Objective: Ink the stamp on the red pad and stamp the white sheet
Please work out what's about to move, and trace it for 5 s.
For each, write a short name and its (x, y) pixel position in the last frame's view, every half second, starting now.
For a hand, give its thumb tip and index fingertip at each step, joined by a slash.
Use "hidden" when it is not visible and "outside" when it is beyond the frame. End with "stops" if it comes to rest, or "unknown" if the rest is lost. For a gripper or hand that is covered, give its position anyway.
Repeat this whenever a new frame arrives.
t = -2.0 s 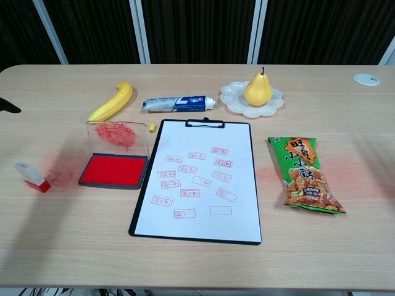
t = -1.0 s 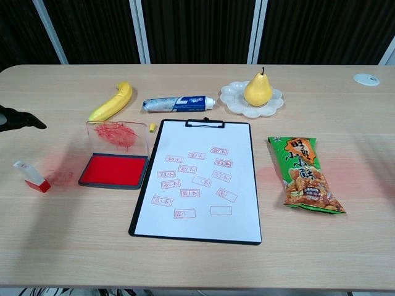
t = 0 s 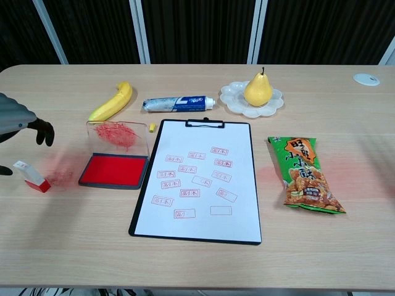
white and red stamp: (33, 176) (33, 176) (33, 176) (33, 176) (32, 177) (32, 177) (43, 166) (66, 138) (86, 146) (97, 155) (99, 163)
left robot hand: (11, 173)/(39, 143) (20, 175)/(35, 156) (26, 178)/(33, 163) (25, 178)/(29, 165) (26, 179)/(28, 166) (25, 179)/(27, 166) (36, 167)/(35, 155) (61, 141)/(58, 127) (82, 148)/(78, 135) (94, 156)/(91, 143) (97, 164)/(94, 150)

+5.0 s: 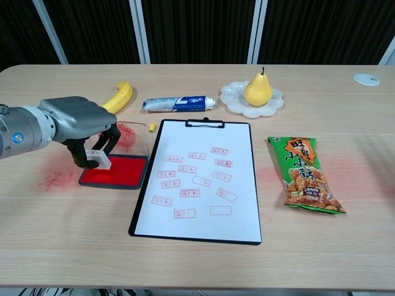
white and red stamp: (99, 163) (101, 162) (101, 153) (105, 162) (104, 165) (110, 154) (137, 150) (154, 188) (149, 200) (152, 202) (153, 204)
left robot hand: (97, 164)/(94, 150) (98, 164)/(95, 150) (99, 155)/(94, 141) (103, 163)/(98, 150) (103, 167)/(99, 153) (109, 156)/(104, 142) (136, 152)/(130, 136) (152, 191)/(147, 175) (147, 203)/(144, 186) (150, 204)/(147, 188) (151, 207)/(148, 190)

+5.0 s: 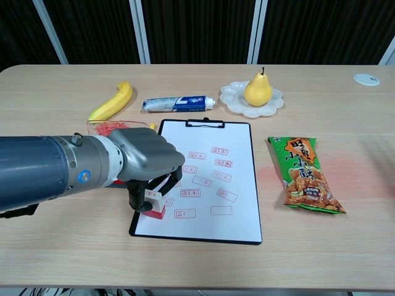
white and red stamp: (153, 204) (154, 207) (154, 207) (154, 207) (154, 207) (155, 204) (159, 178) (135, 127) (56, 141) (41, 156) (34, 165)
left robot hand: (151, 207)/(148, 190) (151, 210)/(149, 192) (151, 211)/(150, 194) (152, 212)/(151, 195) (152, 212)/(151, 195) (153, 209)/(152, 192) (155, 183)/(153, 165) (133, 132)/(129, 113) (54, 145)/(47, 128) (38, 160)/(33, 144) (32, 168)/(27, 153)

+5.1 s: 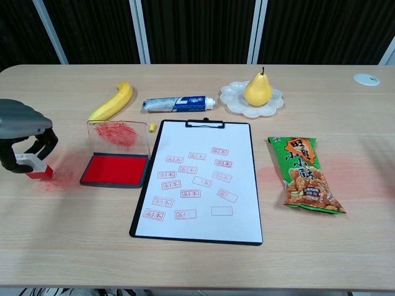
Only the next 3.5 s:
white and red stamp: (34, 166) (41, 169) (42, 170) (43, 169) (44, 169) (47, 168) stops
left robot hand: (31, 169)/(27, 154) (39, 172)/(33, 158) (40, 171)/(36, 157) (41, 171)/(38, 156) (41, 169)/(40, 155) (43, 167)/(44, 154) (41, 166)/(41, 153) (39, 166)/(39, 154)

